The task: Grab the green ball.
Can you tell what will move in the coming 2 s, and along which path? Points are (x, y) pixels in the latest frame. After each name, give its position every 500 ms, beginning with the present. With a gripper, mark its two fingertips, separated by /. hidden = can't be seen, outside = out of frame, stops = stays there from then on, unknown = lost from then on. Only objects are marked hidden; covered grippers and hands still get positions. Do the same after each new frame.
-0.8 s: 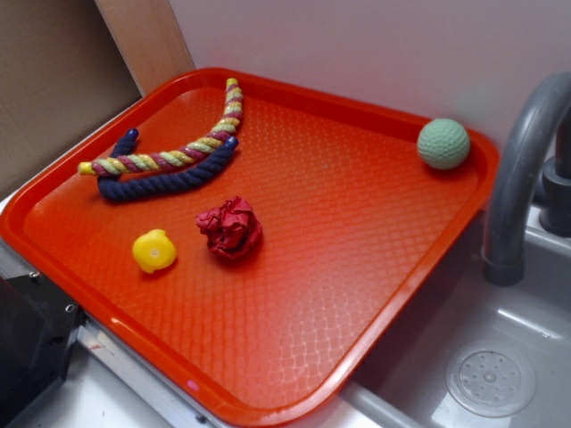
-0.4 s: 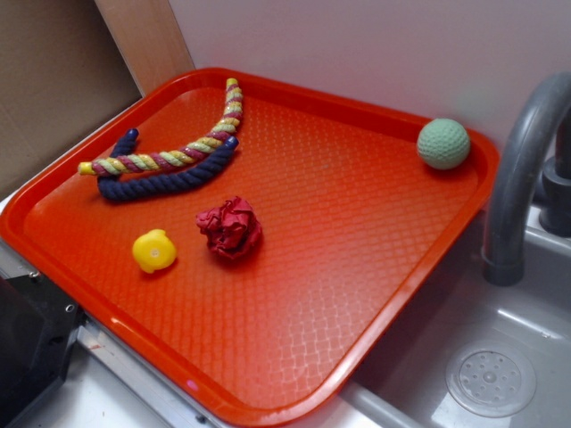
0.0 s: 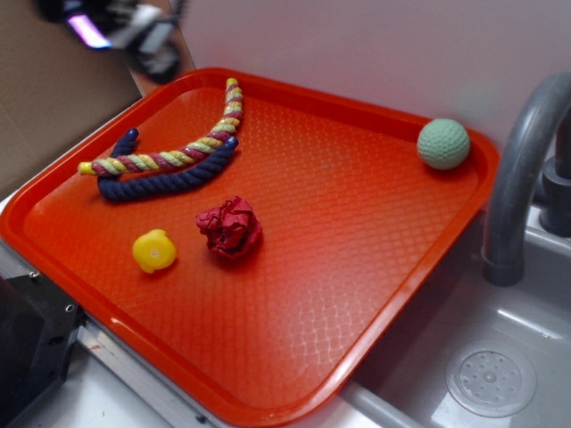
green dimpled ball: (443, 144) (450, 149) (456, 154) (387, 145) (243, 34)
robot's right gripper: (131, 44)/(175, 68) (376, 92)/(428, 127) (467, 130)/(518, 161) (388, 150)/(413, 172) (223, 29)/(239, 32)

